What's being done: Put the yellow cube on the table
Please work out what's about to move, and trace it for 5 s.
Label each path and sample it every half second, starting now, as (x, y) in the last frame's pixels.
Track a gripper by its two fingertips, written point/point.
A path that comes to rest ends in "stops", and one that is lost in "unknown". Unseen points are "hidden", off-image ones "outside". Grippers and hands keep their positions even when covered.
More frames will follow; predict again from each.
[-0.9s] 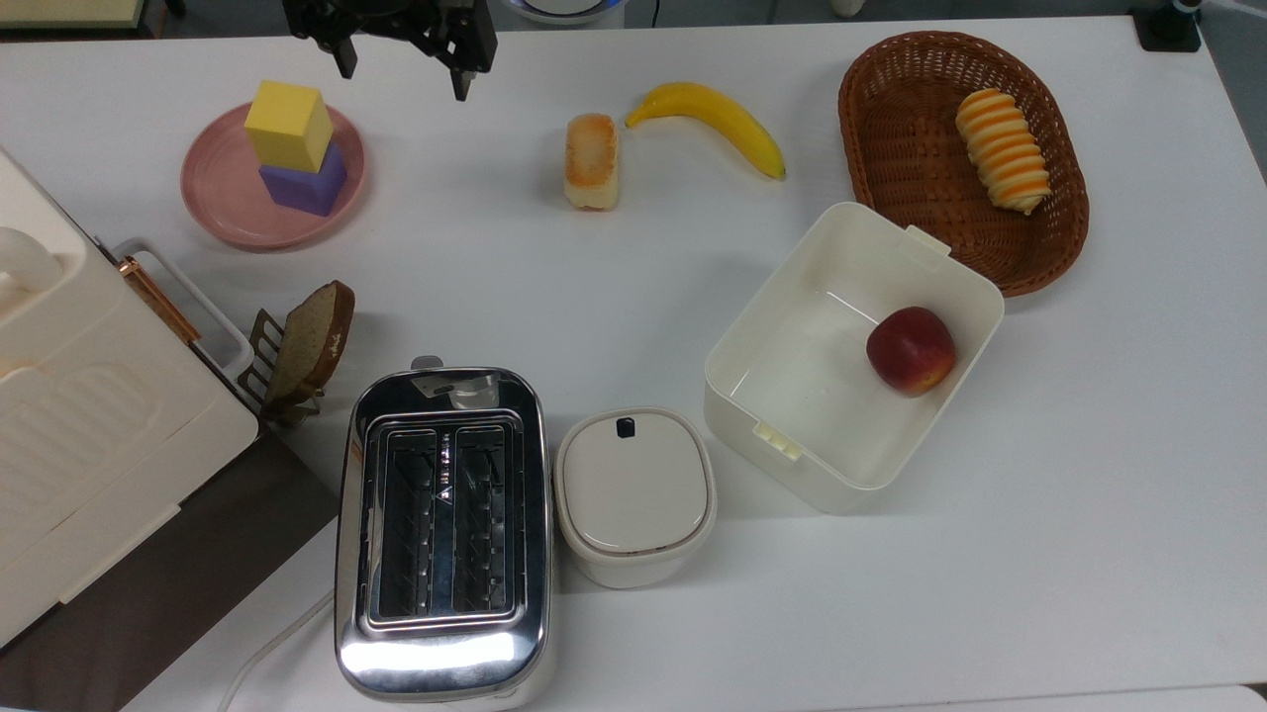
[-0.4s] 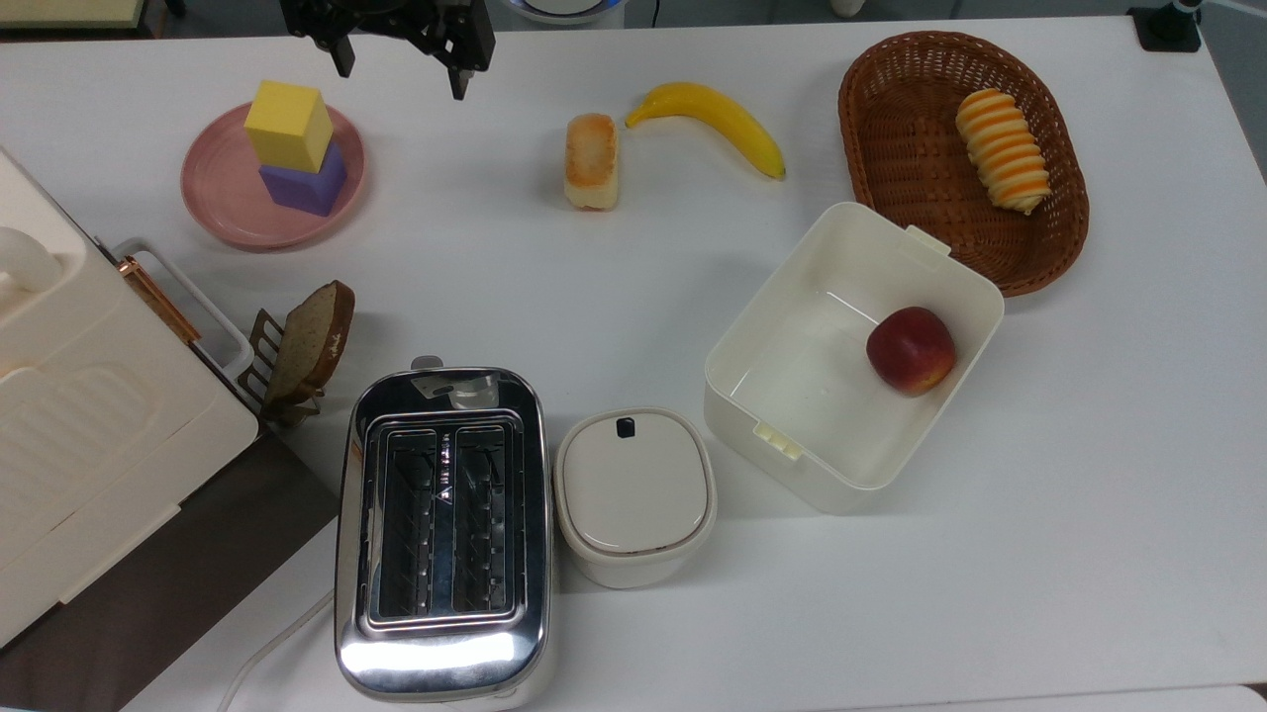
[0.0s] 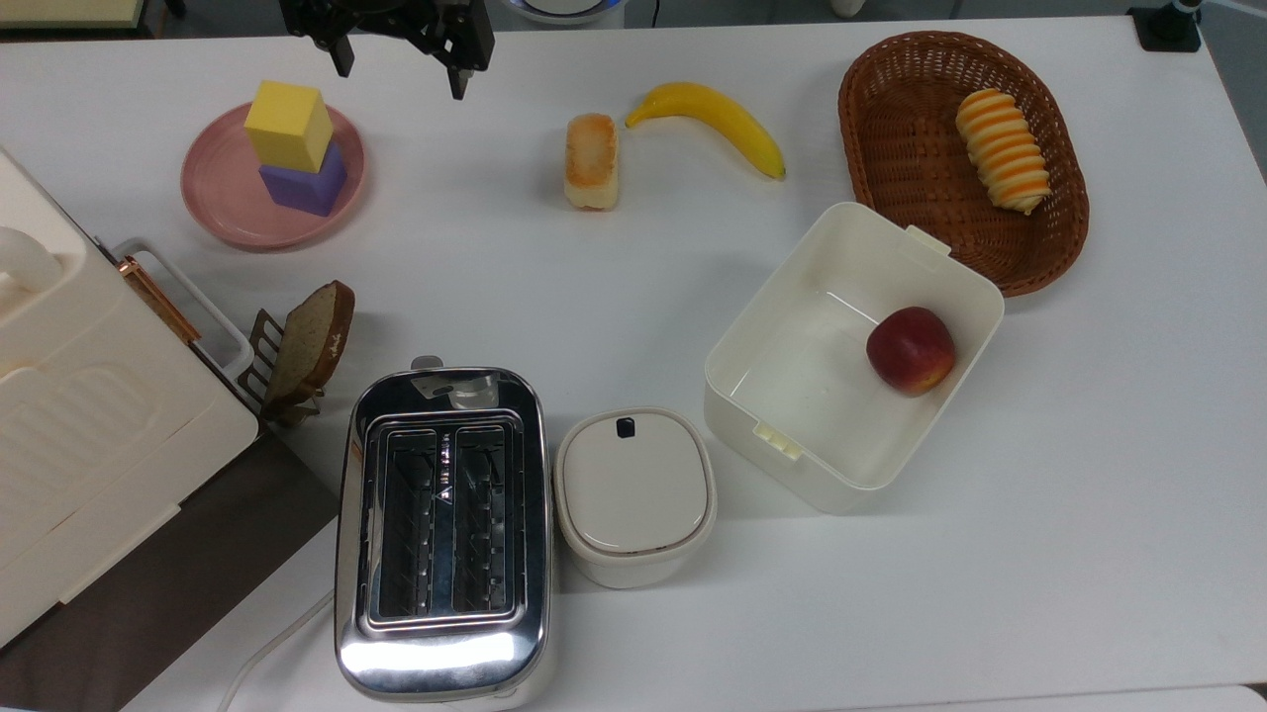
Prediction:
robot gripper: (344, 77)/(457, 99) (344, 77)/(457, 99) (344, 77)/(457, 99) (349, 82)/(463, 104) (386, 99)/(498, 115) (466, 116)/(578, 130) (491, 120)/(603, 133) (379, 102)/(488, 114) (240, 79)/(340, 85) (240, 121)/(337, 125) (253, 125)/(333, 133)

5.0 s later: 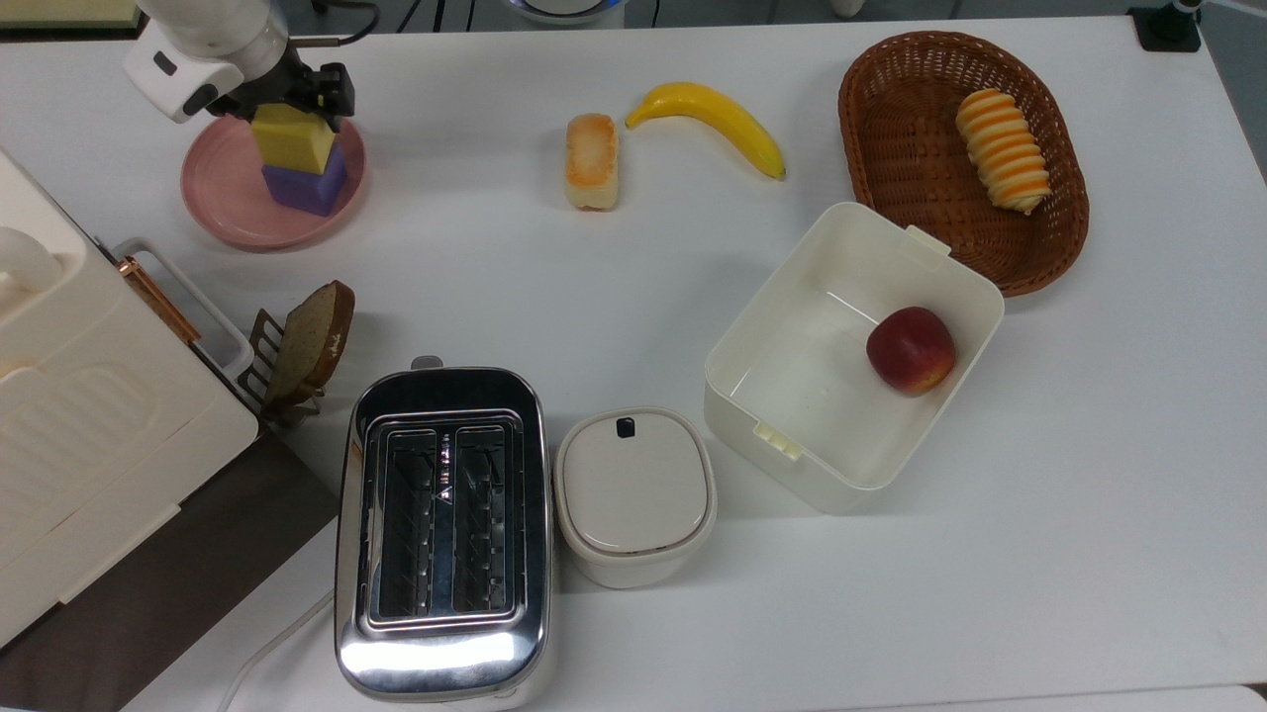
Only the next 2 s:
yellow cube: (293, 129) (363, 126) (517, 202) (572, 249) (576, 259)
robot gripper: (253, 125)/(333, 133) (326, 118)/(396, 129) (485, 194)/(550, 203) (525, 228)/(611, 240) (429, 180)/(533, 202)

